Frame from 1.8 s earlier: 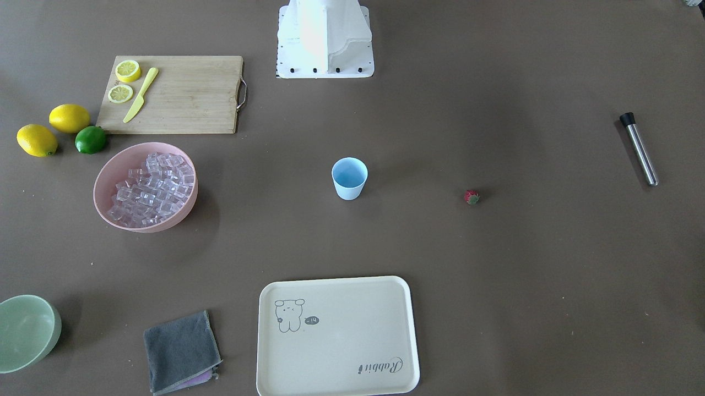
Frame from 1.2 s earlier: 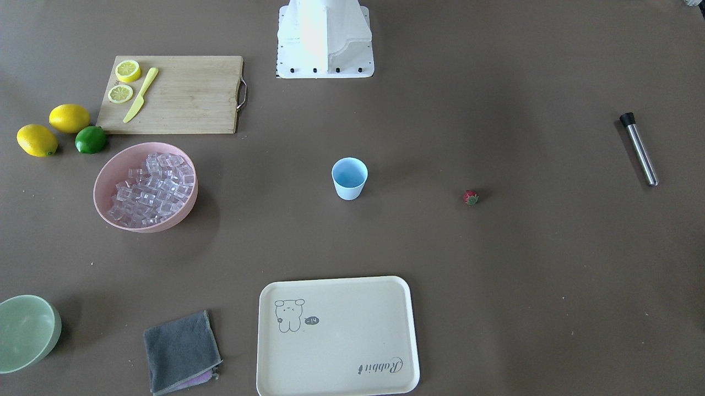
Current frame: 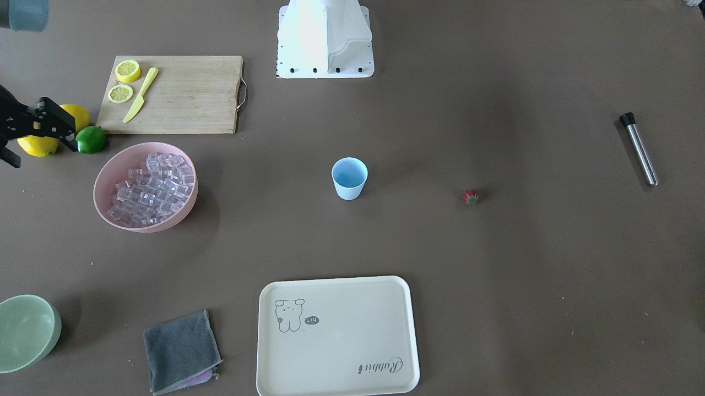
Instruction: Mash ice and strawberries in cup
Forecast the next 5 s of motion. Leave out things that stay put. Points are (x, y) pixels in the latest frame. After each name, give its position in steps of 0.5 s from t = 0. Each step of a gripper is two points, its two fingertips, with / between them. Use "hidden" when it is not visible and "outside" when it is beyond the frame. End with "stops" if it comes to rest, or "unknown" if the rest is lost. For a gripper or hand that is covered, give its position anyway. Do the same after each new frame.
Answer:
clear ice cube: (152, 164) (152, 164) (152, 164) (152, 164) (152, 164) (151, 164) (151, 164) (192, 166) (234, 168) (279, 170) (331, 170)
robot's right gripper: (71, 147)/(17, 162) (141, 158)/(92, 168) (157, 164)/(116, 168) (160, 165)/(125, 169) (161, 166)/(131, 169) (161, 166)/(139, 168) (156, 167)/(143, 168) (159, 169)/(148, 170) (197, 173)/(186, 174) (293, 168)/(282, 169) (351, 171)/(341, 171)

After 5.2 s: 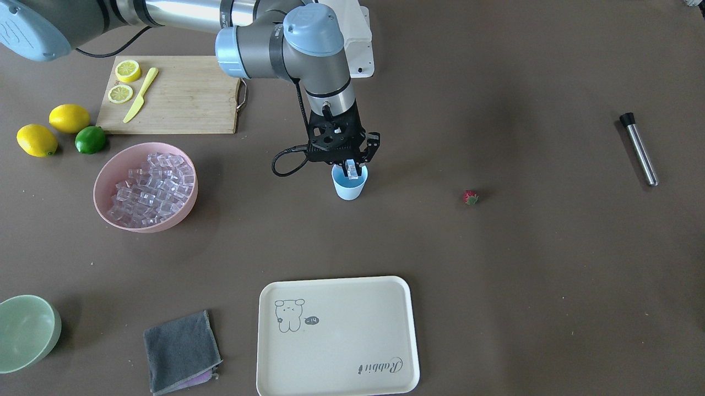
robot's right gripper: (357, 174)/(348, 174) (354, 171)/(330, 173) (300, 151)/(258, 154) (213, 166)/(168, 168) (162, 180)/(115, 181) (146, 187)/(102, 187) (137, 190)/(111, 190) (137, 191)/(114, 192) (128, 193)/(115, 194) (171, 188)/(159, 189) (272, 161)/(261, 162)

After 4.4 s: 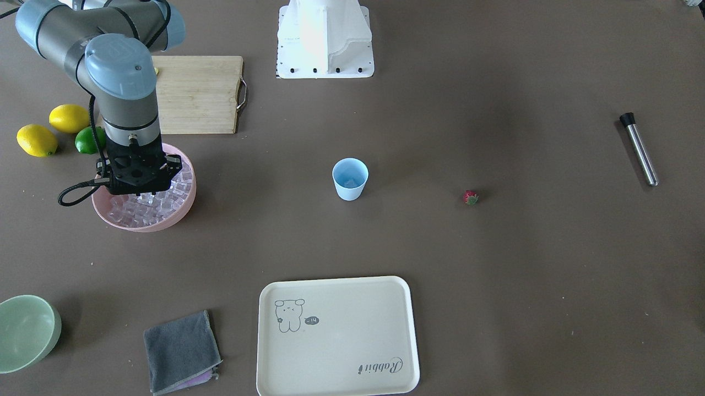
clear ice cube: hidden hidden hidden (346, 167) (346, 176) stops
robot's right gripper: (151, 191)/(139, 192) (247, 167)/(236, 168) (325, 161)/(315, 162) (354, 160)/(345, 162) (357, 160)/(345, 162) (334, 164)/(295, 166) (225, 163)/(180, 163) (162, 172)/(117, 171) (149, 181)/(112, 179) (157, 180)/(123, 178) (160, 179)/(131, 179)

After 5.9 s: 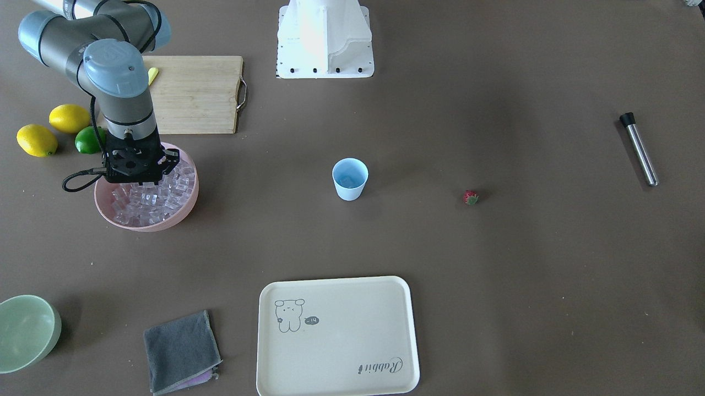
clear ice cube: hidden hidden (306, 148) (326, 154) (347, 165) (348, 175) stops
robot's left gripper: outside outside outside outside outside outside outside outside (640, 210)/(595, 205) (558, 214)/(516, 208) (505, 205)/(466, 198)
robot's right gripper: (155, 182)/(142, 183) (172, 177)/(159, 178) (271, 159)/(259, 160) (343, 158)/(332, 160) (352, 163)/(342, 165) (354, 166)/(341, 167) (348, 158)/(310, 163) (253, 170)/(209, 177) (102, 178)/(50, 189) outside outside

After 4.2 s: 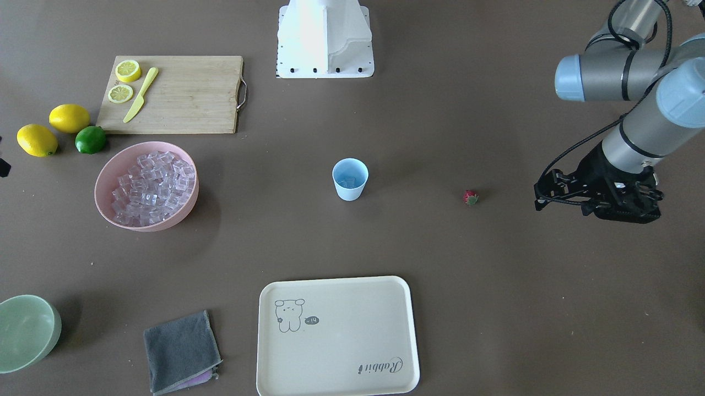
red strawberry: (470, 197) (470, 197) (470, 197) (470, 197) (470, 197) (470, 197) (469, 198) (468, 199) (436, 190) (386, 174) (371, 176)
robot's left gripper: (587, 212)/(544, 207) (530, 211)/(490, 205) (503, 203)/(465, 197) (496, 205)/(459, 199) (492, 203)/(455, 197) (490, 201)/(453, 195) (485, 199)/(452, 194) (473, 198)/(461, 195) (454, 195)/(440, 193) (394, 173)/(380, 173) (366, 165)/(352, 165)
robot's right gripper: (12, 172)/outside outside outside outside outside outside outside stops

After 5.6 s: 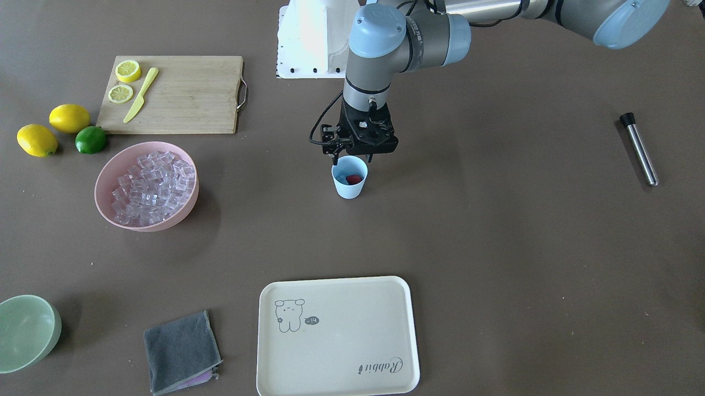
steel muddler with black tip: (639, 148) (639, 148) (639, 148) (639, 148) (639, 148) (639, 148) (639, 148) (632, 160) (625, 171) (573, 182) (482, 193)
robot's left gripper: (365, 160)/(337, 161) (423, 170)/(384, 172) (561, 191)/(522, 190) (667, 181)/(629, 179) (679, 159)/(645, 160) (674, 157)/(642, 157) (661, 158)/(631, 157) (647, 161)/(632, 161) (637, 168)/(627, 167) (610, 228)/(598, 224) (508, 259)/(493, 255)

